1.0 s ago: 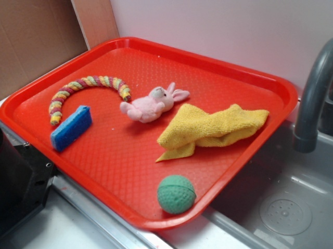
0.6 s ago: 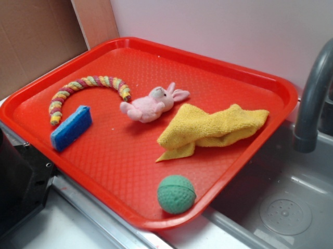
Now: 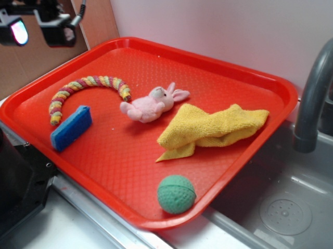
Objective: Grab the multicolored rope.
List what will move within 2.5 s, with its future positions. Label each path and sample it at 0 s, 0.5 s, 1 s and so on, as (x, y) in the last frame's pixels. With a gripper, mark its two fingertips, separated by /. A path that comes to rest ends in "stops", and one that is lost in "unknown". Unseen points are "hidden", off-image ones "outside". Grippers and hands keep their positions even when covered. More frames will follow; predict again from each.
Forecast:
robot's right gripper: (29, 46)/(69, 46) (65, 51)/(104, 42) (65, 51)/(104, 42) (89, 78)/(123, 65) (107, 89)/(134, 79) (108, 81)/(122, 76)

